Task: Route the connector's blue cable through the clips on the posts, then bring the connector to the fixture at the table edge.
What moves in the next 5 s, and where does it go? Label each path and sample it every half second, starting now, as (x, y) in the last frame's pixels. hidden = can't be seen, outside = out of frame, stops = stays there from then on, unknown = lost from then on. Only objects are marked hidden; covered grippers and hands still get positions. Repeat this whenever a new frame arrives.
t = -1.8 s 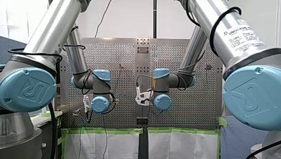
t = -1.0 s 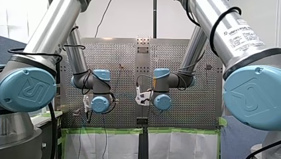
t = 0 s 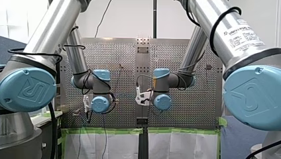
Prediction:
robot's left gripper: (110, 97) (110, 97) (110, 97) (110, 97) (110, 97) (110, 97) (110, 97) (110, 97) (110, 97) (112, 104) (112, 103)
robot's right gripper: (151, 94) (151, 94) (151, 94) (151, 94) (151, 94) (151, 94) (151, 94) (151, 99) (151, 101) stops

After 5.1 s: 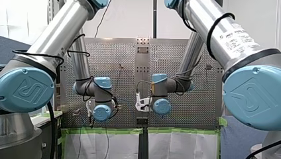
thin blue cable: (106, 124) (108, 117) (109, 111) (108, 107) (109, 106) (110, 105) (108, 104) (107, 104) (106, 104) (104, 104) (103, 103)
robot's left gripper: (113, 101) (113, 90) (112, 80) (112, 68) (112, 68) (113, 65) (111, 66) (110, 67) stops
robot's right gripper: (151, 101) (147, 85) (150, 75) (151, 73) (151, 68) (151, 67) (151, 68) (151, 67) (151, 67) (153, 67) (155, 67)

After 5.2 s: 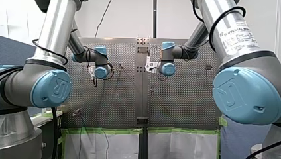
thin blue cable: (103, 103) (103, 102) (104, 102) (104, 102) (107, 102) (109, 101) (111, 101) (115, 101) stops
robot's left gripper: (110, 67) (109, 66) (108, 68) (108, 69) (113, 71) (113, 70) (115, 68) (116, 69) (117, 67) stops

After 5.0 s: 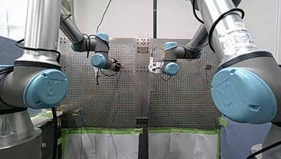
robot's left gripper: (119, 67) (125, 62) (129, 65) (128, 65) (128, 65) (129, 66) stops

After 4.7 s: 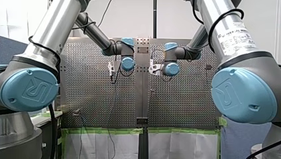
thin blue cable: (115, 101) (114, 101) (114, 101) (114, 101) (114, 102) (112, 102) (111, 102) stops
robot's left gripper: (127, 67) (128, 67) (128, 66) (127, 66) (127, 67) (131, 68) (133, 74) (134, 80) (135, 83) (135, 87) (136, 89)
robot's right gripper: (160, 70) (160, 71) (160, 71) (159, 71) (159, 71) (160, 72) (161, 75) (164, 80) (167, 82) (169, 84) (171, 90)

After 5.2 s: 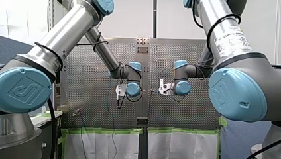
robot's right gripper: (172, 90) (175, 93) (175, 93) (175, 92) (175, 92) (176, 92) (177, 95) (181, 95) (182, 94) (182, 93) (183, 92)

